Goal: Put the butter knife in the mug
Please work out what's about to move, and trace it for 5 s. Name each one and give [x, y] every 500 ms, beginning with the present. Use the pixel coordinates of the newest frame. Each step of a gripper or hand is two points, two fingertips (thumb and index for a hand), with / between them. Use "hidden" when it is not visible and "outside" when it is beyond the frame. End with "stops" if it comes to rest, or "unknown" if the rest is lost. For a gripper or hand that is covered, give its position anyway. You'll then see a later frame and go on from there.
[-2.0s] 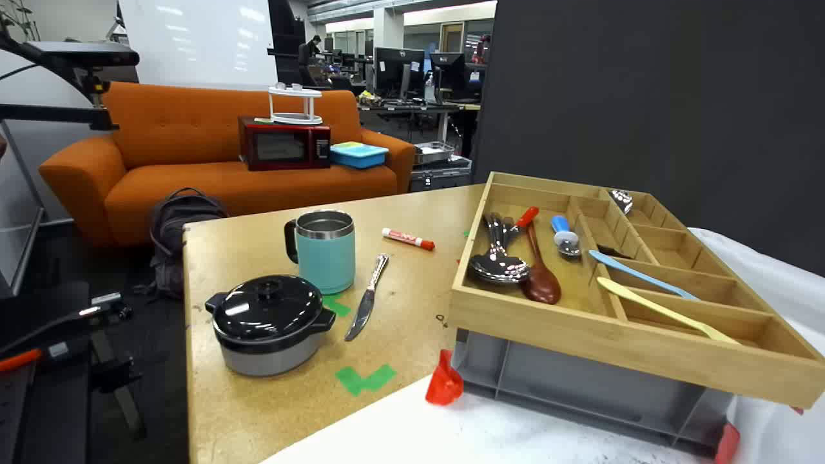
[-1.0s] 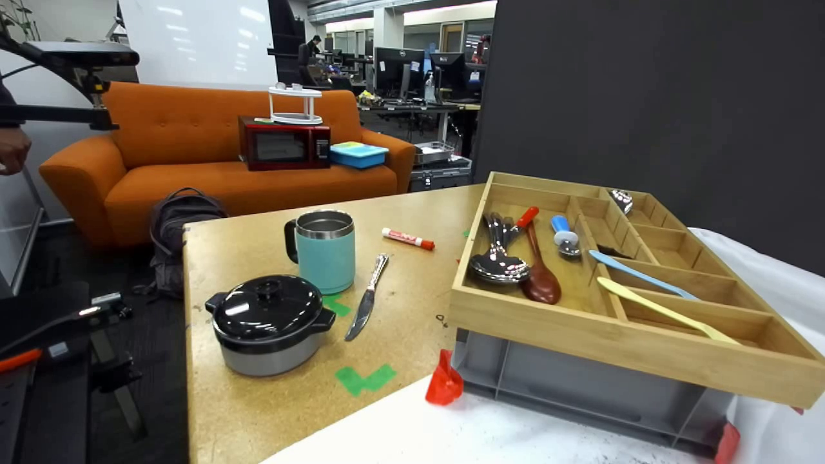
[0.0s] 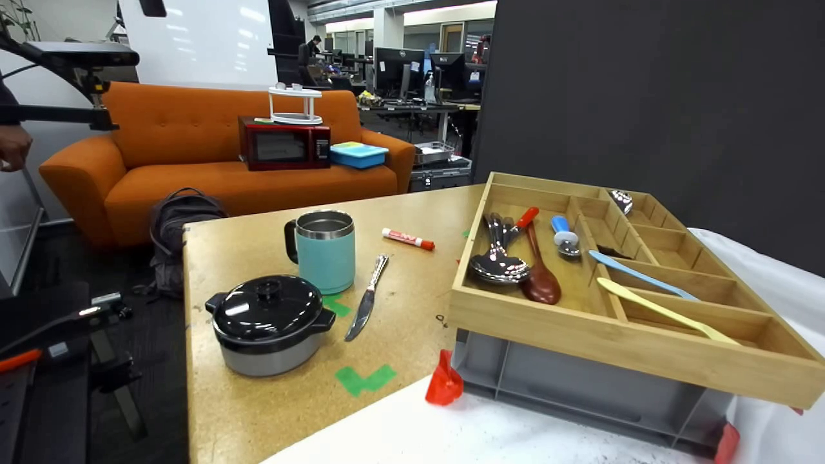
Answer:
human hand: [6, 159]/[10, 169] [6, 159]/[9, 170] [6, 158]/[8, 169] [5, 156]/[7, 167] [4, 154]/[6, 165] [4, 150]/[4, 161] [5, 142]/[5, 151] [5, 138]/[4, 149] [5, 140]/[5, 150] [4, 145]/[4, 155] outside
gripper: outside/[158, 10] [243, 11]/[202, 29] [325, 26]/[269, 38] [333, 33]/[277, 43] [377, 57]/[320, 66] [406, 127]/[352, 130] [416, 181]/[366, 183] [397, 223]/[350, 221] [398, 221]/[352, 222] [402, 232]/[356, 232] [403, 233]/[357, 233]

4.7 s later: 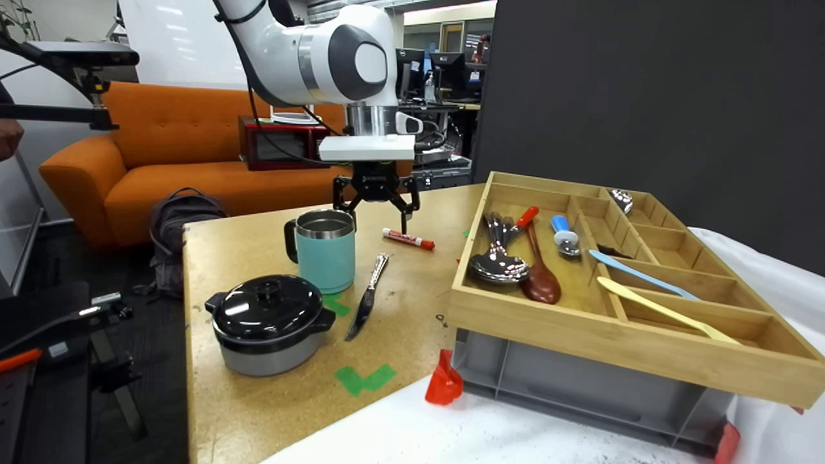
silver butter knife: [367, 298] [367, 298] [367, 298] [367, 298] [366, 298] [368, 298] [369, 278] [366, 240] [360, 199] [359, 177] [358, 174]
human hand: [4, 147]/[4, 157] outside outside [3, 130]/[0, 139] outside outside outside [3, 155]/[0, 168] [3, 156]/[1, 169] [4, 158]/[2, 170] outside
gripper: [402, 232]/[356, 233] [407, 235]/[361, 235] [407, 252]/[361, 251] [407, 267]/[363, 264] [397, 262]/[375, 261] [392, 261]/[380, 261] [390, 247]/[379, 246] [391, 218]/[379, 217] [382, 177]/[370, 177] [387, 158]/[375, 158] [383, 148]/[370, 148]

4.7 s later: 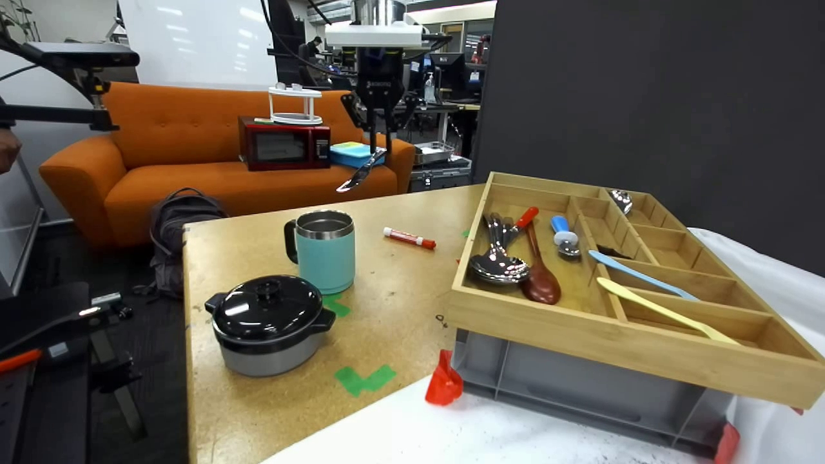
silver butter knife: [361, 173] [355, 174] [348, 176] [351, 170] [361, 159] [344, 146] [349, 162] [347, 179] [338, 193] [336, 206] [336, 214]
gripper: [388, 153]/[376, 153] [376, 148]/[363, 147] [375, 148]/[361, 147] [381, 140]/[368, 138] [391, 117]/[378, 115] [372, 97]/[359, 95] [379, 102]/[366, 99] [381, 120]/[368, 117] [368, 140]/[355, 137] [360, 155]/[346, 151] [373, 158]/[333, 146]

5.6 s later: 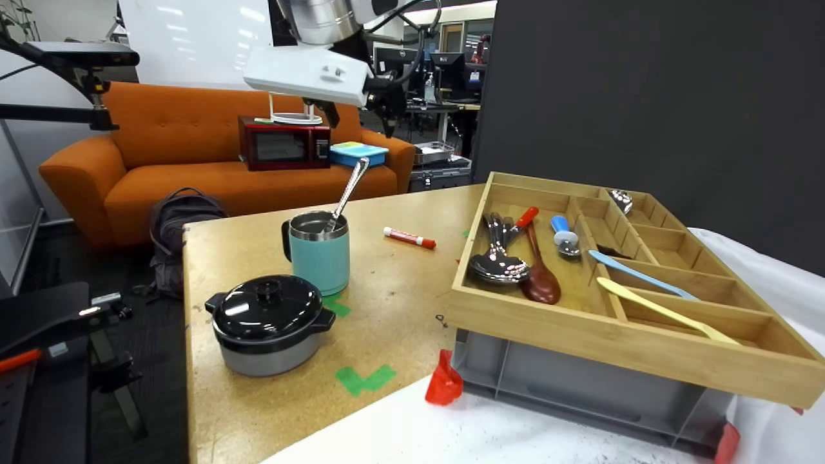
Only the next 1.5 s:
gripper: [388, 133]/[337, 126] [394, 142]/[341, 141] [408, 50]/[352, 59] [399, 27]/[343, 38]

